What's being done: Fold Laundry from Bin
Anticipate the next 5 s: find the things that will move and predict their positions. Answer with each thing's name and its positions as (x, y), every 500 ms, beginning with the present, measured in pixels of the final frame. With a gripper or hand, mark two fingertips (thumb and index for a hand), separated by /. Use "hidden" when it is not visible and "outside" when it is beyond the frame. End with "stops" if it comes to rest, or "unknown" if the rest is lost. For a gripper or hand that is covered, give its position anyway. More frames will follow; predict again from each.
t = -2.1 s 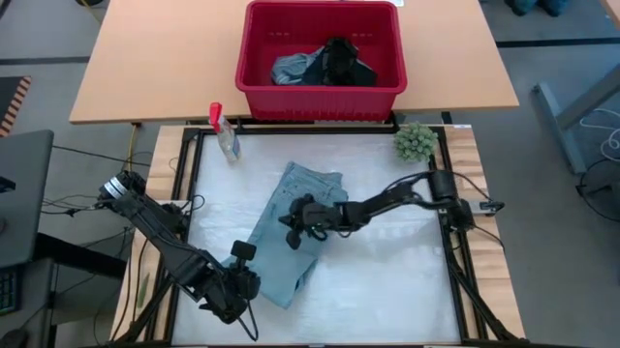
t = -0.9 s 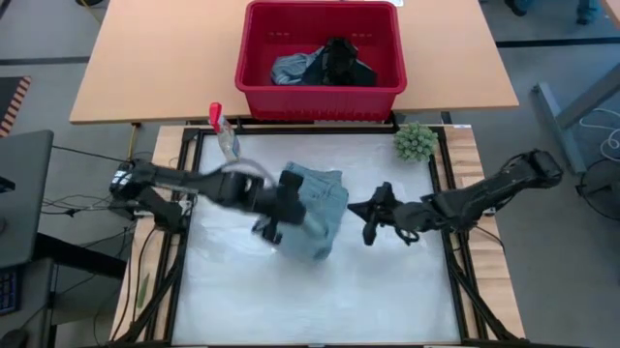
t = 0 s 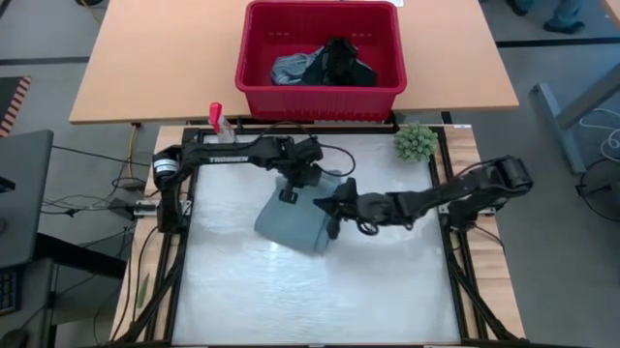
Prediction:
light blue jeans: (301, 210) (307, 203) (313, 197) stops
robot's left gripper: (306, 181)/(306, 181) (306, 160)/(304, 168) (303, 180)/(305, 188) (304, 174)/(305, 178) (293, 169)/(293, 170) (295, 153)/(295, 153) (301, 170)/(301, 170) (304, 163)/(304, 163) (294, 141)/(294, 141) (282, 152)/(282, 152) (282, 134)/(282, 134)
robot's right gripper: (314, 200)/(314, 200) (333, 186)/(333, 186) (333, 176)/(333, 176) (330, 175)/(330, 175) (332, 171)/(332, 171) (331, 151)/(331, 151) (329, 201)/(329, 201) (330, 195)/(330, 195) (330, 91)/(330, 91) (337, 52)/(341, 52) (329, 83)/(339, 81)

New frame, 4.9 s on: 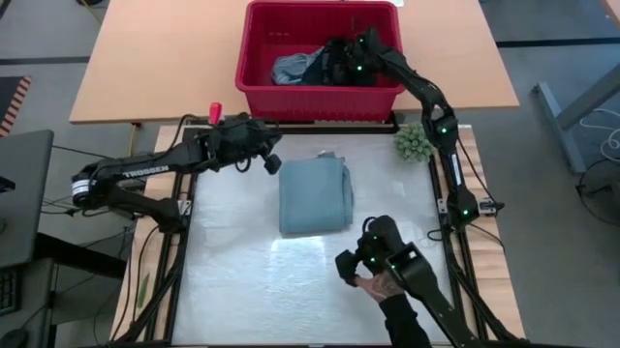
small black garment: (339, 62) (338, 62) (337, 49) (333, 48) (346, 77) (357, 51) (361, 46) (351, 67) stops
hand on the left: outside outside outside outside outside outside outside outside outside (288, 277)/(258, 242) (265, 295)/(234, 254)
hand on the right: (355, 279)/(376, 247) (361, 277)/(370, 256) (379, 278)/(385, 252) (412, 324)/(417, 296) (425, 343)/(435, 320) (397, 276)/(408, 256) (376, 240)/(392, 220) (365, 264)/(387, 237) (352, 277)/(375, 247) (354, 289)/(374, 254) (336, 280)/(356, 248)
robot's left gripper: (281, 134)/(281, 134) (283, 135)/(283, 135) (283, 138)/(283, 138) (283, 138)/(283, 138) (285, 139)/(285, 139) (281, 134)/(281, 134) (280, 132)/(280, 132) (280, 132)/(280, 132) (283, 78)/(283, 78) (297, 31)/(302, 33) (281, 44)/(289, 48)
robot's right gripper: (330, 77)/(339, 76) (334, 86)/(337, 85) (335, 26)/(336, 26) (353, 13)/(352, 12) (359, 31)/(358, 29) outside (351, 31)/(358, 28) (334, 48)/(345, 45) (333, 61)/(343, 59) (327, 74)/(336, 71) (319, 63)/(328, 61)

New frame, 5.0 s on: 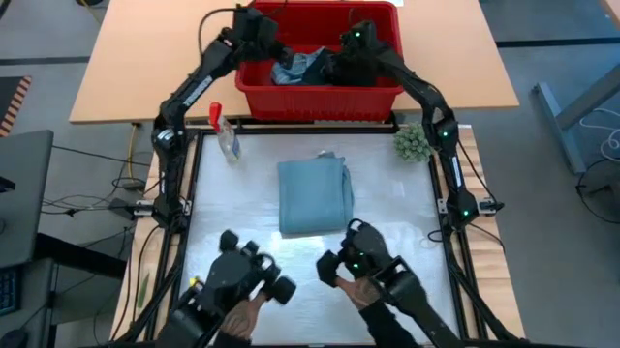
small black garment: (349, 71) (351, 70) (354, 70) (339, 66) (314, 60) (287, 68) (274, 78) stops
dark navy jeans: (337, 71) (338, 71) (340, 71) (340, 71) (340, 71) (341, 71) (343, 71) (343, 71) (338, 70) (330, 70) (329, 57)
hand on the left: (265, 295)/(234, 254) (256, 310)/(238, 278) (247, 325)/(242, 302) outside outside outside outside outside outside outside outside
hand on the right: (336, 280)/(356, 248) (350, 274)/(365, 248) (364, 268)/(374, 248) (351, 275)/(358, 255) (318, 291)/(324, 266) (309, 305)/(314, 272) (334, 277)/(351, 250) (350, 259)/(374, 236) (354, 257)/(371, 237) (358, 251)/(367, 237) (376, 262)/(383, 239)
robot's left gripper: (281, 44)/(289, 48) (277, 76)/(285, 83) (287, 84)/(294, 91) (277, 85)/(285, 92) (260, 75)/(269, 83) (250, 87)/(258, 95) (259, 91)/(268, 99) (282, 107)/(290, 114) stops
robot's right gripper: (319, 63)/(328, 61) (331, 88)/(342, 87) (350, 99)/(356, 99) (343, 38)/(344, 38) (315, 15)/(315, 14) (276, 60)/(279, 58) (313, 43)/(321, 45) (339, 68)/(351, 71) (335, 80)/(344, 84) (328, 64)/(329, 64) (335, 25)/(335, 25)

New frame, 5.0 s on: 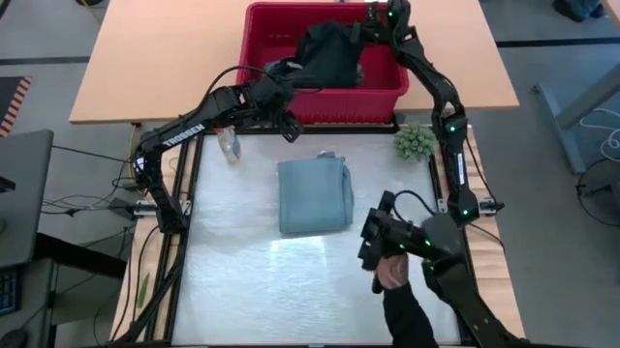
dark navy jeans: (329, 57) (405, 71) (452, 100) (389, 191) (347, 245) (338, 244) (330, 242) stops
robot's left gripper: (283, 105)/(291, 113) (256, 78)/(265, 87) (261, 86)/(267, 97) (265, 120)/(272, 128) (265, 183)/(273, 190) (277, 222)/(281, 233) (308, 188)/(310, 202) (327, 169)/(329, 186) (324, 187)/(324, 196) (299, 199)/(299, 200) (273, 231)/(272, 232)
robot's right gripper: (335, 25)/(335, 25) outside outside (367, 137)/(367, 137) (346, 223)/(342, 216) (378, 249)/(377, 236) (365, 237)/(370, 229) (363, 234)/(369, 226) (364, 233)/(369, 224) (358, 244)/(359, 234) (354, 246)/(348, 232)

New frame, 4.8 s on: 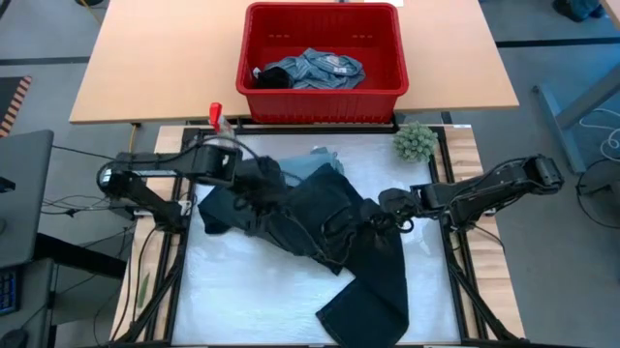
dark navy jeans: (326, 243) (328, 244) (328, 244) (327, 236) (323, 201) (318, 165) (322, 154) (327, 197) (327, 211) (326, 216) (325, 222)
robot's left gripper: (277, 212)/(277, 213) (270, 236)/(270, 237) (266, 238)/(266, 239) (266, 238)/(266, 239) (258, 187)/(258, 188) (213, 80)/(214, 81) (214, 76)/(215, 77) (236, 156)/(236, 157) (277, 225)/(277, 226) (278, 262)/(278, 263) (279, 258)/(278, 259)
robot's right gripper: (353, 246)/(350, 234) (359, 238)/(351, 227) (366, 231)/(359, 220) (352, 243)/(347, 237) (335, 184)/(335, 181) (366, 34)/(367, 33) (374, 43)/(375, 42) (386, 132)/(387, 131) (376, 212)/(377, 211) (371, 249)/(371, 247) (367, 246)/(365, 244)

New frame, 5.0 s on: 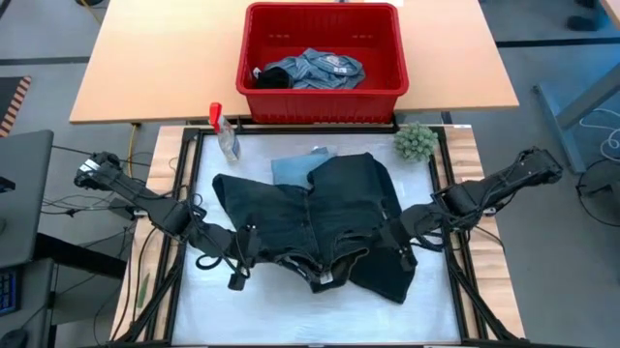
dark navy jeans: (325, 222) (325, 211) (325, 206) (326, 209) stops
robot's left gripper: (279, 258)/(278, 259) (276, 214)/(276, 215) (247, 137)/(249, 138) (291, 177)/(292, 178) (294, 160)/(294, 160) (312, 167)/(312, 168) (303, 155)/(304, 156) (303, 154)/(304, 155) (308, 158)/(309, 158) (309, 159)/(310, 159) (314, 162)/(314, 163)
robot's right gripper: (367, 246)/(365, 244) (358, 210)/(358, 207) (370, 129)/(372, 128) (341, 167)/(342, 167) (326, 169)/(327, 169) (315, 165)/(316, 164) (321, 170)/(322, 168) (316, 169)/(317, 167) (302, 183)/(305, 176) (304, 180)/(313, 167) (298, 187)/(307, 173)

